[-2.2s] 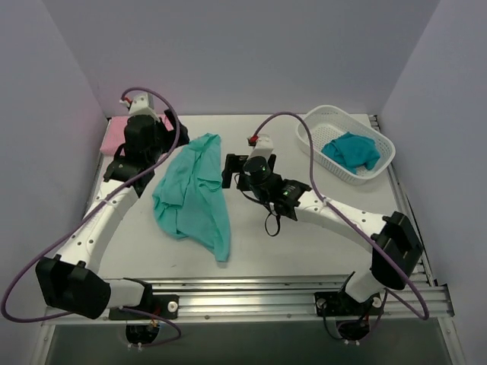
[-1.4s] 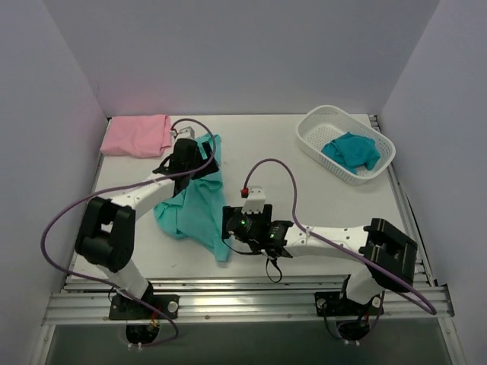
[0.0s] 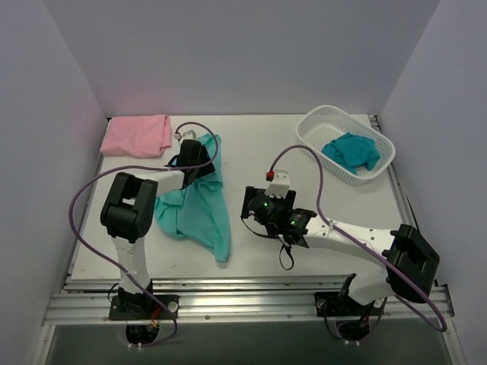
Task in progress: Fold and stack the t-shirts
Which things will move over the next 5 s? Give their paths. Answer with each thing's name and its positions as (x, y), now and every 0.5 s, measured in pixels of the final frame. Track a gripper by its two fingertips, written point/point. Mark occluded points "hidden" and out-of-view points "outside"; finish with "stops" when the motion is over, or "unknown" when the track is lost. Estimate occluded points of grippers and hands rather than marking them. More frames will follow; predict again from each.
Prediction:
light turquoise t-shirt: (195, 196) (194, 195) (193, 195) (193, 195) (194, 195) (219, 192) (255, 188) (258, 187) (251, 192) (251, 193) (257, 191)
left gripper: (205, 156)/(213, 167) (204, 150)/(209, 156) (203, 145)/(206, 148) (203, 147)/(206, 150) (203, 148)/(206, 151) (190, 141)/(193, 145) (162, 131)/(163, 136) (111, 142)/(113, 146) (158, 131)/(160, 135) (189, 133)/(193, 141) (206, 147)/(213, 162)
right gripper: (243, 217)/(286, 220) (233, 241)/(273, 240) (223, 262)/(261, 258) (221, 259)/(254, 256) (229, 248)/(242, 248) (285, 221)/(288, 223) (371, 180)/(372, 184) (393, 143)/(391, 147) (341, 133)/(343, 135) (309, 135)/(318, 137) (294, 150)/(316, 151)

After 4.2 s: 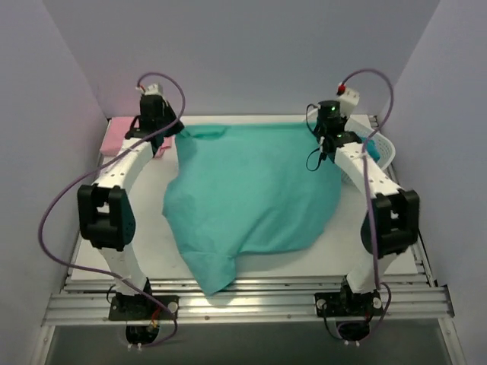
light turquoise t-shirt: (247, 194) (253, 192) (260, 190) (264, 190) (256, 196) (250, 202) (250, 202) (250, 202) (249, 203) (244, 213) (247, 218)
white perforated basket: (345, 144) (341, 143) (337, 142) (334, 141) (334, 141) (334, 141) (334, 138) (335, 136) (331, 133) (316, 141) (338, 150)
dark teal t-shirt: (352, 152) (351, 153) (350, 154) (350, 154) (350, 154) (350, 154) (350, 152) (351, 150) (346, 144) (314, 136) (340, 147)
left gripper: (180, 125)/(182, 129) (197, 139)/(202, 151) (214, 153)/(223, 173) (224, 167)/(237, 193) (204, 177)/(220, 202) (183, 186)/(202, 211) (195, 176)/(212, 201) (208, 169)/(222, 194) stops
right gripper: (317, 128)/(320, 129) (302, 143)/(317, 144) (287, 157)/(315, 158) (278, 166)/(316, 167) (293, 148)/(332, 152) (305, 133)/(346, 141) (311, 146)/(335, 151) (316, 155)/(327, 158) (322, 151)/(330, 154) (340, 150)/(345, 153) (361, 149)/(366, 151)

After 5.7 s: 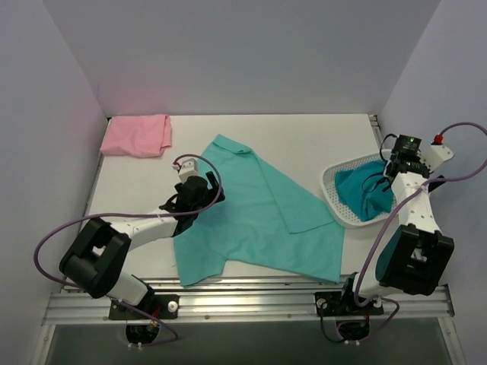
light turquoise t-shirt: (248, 220) (248, 220) (248, 220) (249, 221) (250, 222) (250, 222) (250, 222) (243, 219) (231, 213) (219, 207) (214, 205)
white perforated basket: (367, 188) (370, 189) (375, 189) (377, 193) (379, 197) (380, 196) (380, 196) (379, 195) (377, 194) stops
dark teal t-shirt: (364, 189) (364, 190) (364, 189) (366, 195) (369, 199) (370, 197) (371, 195) (370, 194) stops
left gripper: (209, 172)/(224, 198) (209, 171)/(224, 197) (209, 170)/(224, 196) (208, 171)/(223, 198) (210, 170)/(224, 194) (219, 157)/(229, 173) (227, 144)/(234, 152) (220, 133)/(227, 138) (198, 120)/(212, 131) (176, 107)/(197, 124) (167, 106)/(190, 126)
right gripper: (387, 173)/(391, 176) (344, 165)/(349, 168) (296, 154)/(301, 157) (316, 170)/(327, 176) (337, 186)/(357, 194) (324, 184)/(352, 193) (312, 181)/(348, 191) (297, 184)/(335, 194) (277, 195)/(306, 204) (256, 205)/(278, 213) (249, 211)/(263, 217)

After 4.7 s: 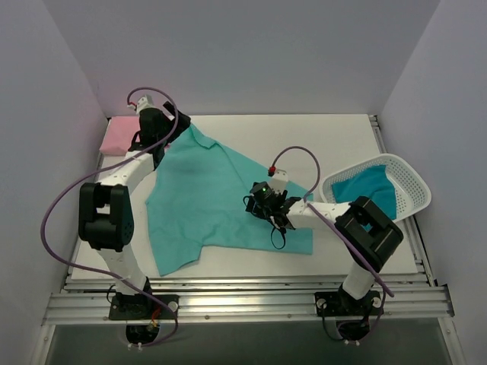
light turquoise t-shirt: (214, 205) (214, 205) (211, 202) (207, 200) (209, 200) (212, 200) (218, 198) (221, 196) stops
left gripper: (167, 102)/(190, 121) (167, 110)/(190, 130) (164, 116)/(186, 136) (160, 118)/(183, 137) (159, 118)/(183, 135) (161, 118)/(185, 136) (163, 121)/(187, 138) (166, 122)/(190, 139) (177, 123)/(199, 139) (191, 127)/(213, 141) (194, 122)/(216, 134)
right gripper: (247, 210)/(266, 217) (250, 212)/(260, 216) (249, 211)/(255, 214) (247, 209)/(251, 211) (250, 198)/(254, 200) (263, 172)/(267, 174) (285, 153)/(288, 155) (294, 139)/(306, 145) (287, 138)/(315, 146) (282, 147)/(322, 153) (289, 144)/(330, 152)

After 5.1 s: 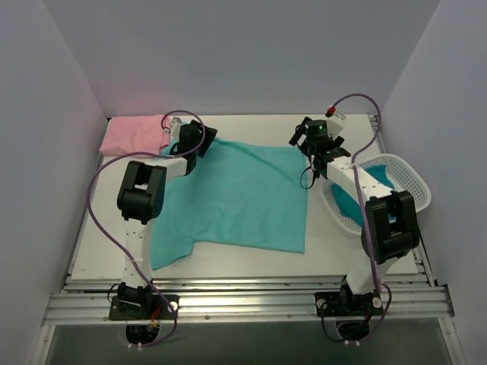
light turquoise t-shirt: (221, 195) (221, 195) (223, 197) (222, 196) (222, 195) (221, 195) (221, 195) (221, 195) (231, 190) (242, 181) (245, 175)
left gripper: (195, 120)/(217, 132) (195, 122)/(217, 134) (193, 124)/(215, 135) (193, 110)/(216, 122) (194, 96)/(218, 109) (182, 106)/(206, 120) (170, 161)/(194, 179) (167, 182)/(190, 202) (166, 181)/(188, 201) stops
right gripper: (291, 144)/(332, 151) (290, 144)/(331, 151) (288, 146)/(330, 153) (287, 147)/(328, 153) (286, 148)/(326, 154) (278, 163)/(319, 167) (264, 200)/(306, 204) (257, 183)/(267, 186) (272, 167)/(277, 170) (280, 154)/(294, 159) (269, 160)/(304, 168)

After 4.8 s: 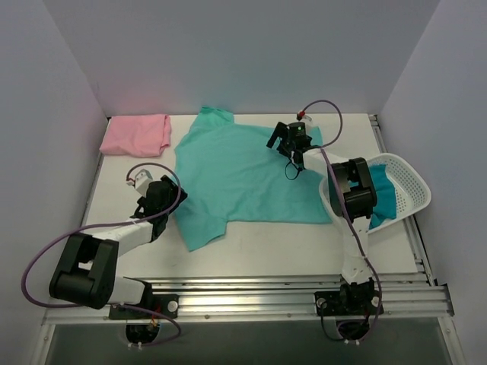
white perforated basket: (375, 192) (375, 192) (375, 192) (377, 192) (378, 190) (379, 189) (378, 185) (376, 181) (374, 176) stops
dark teal t-shirt: (367, 195) (367, 195) (367, 195) (368, 195) (369, 193) (370, 191) (369, 187) (366, 183) (365, 178) stops
left gripper: (165, 176)/(187, 195) (159, 192)/(183, 209) (173, 200)/(195, 217) (179, 198)/(201, 217) (182, 196)/(203, 215) (183, 194)/(204, 214) (184, 193)/(205, 212) (185, 192)/(207, 210) (186, 191)/(208, 208) (186, 197)/(208, 215) (189, 206)/(212, 223)
right gripper: (269, 146)/(301, 155) (271, 189)/(311, 198) (265, 214)/(306, 232) (296, 214)/(327, 238) (304, 213)/(333, 238) (303, 210)/(332, 238) (311, 208)/(336, 235) (316, 208)/(337, 231) (317, 209)/(329, 224) stops

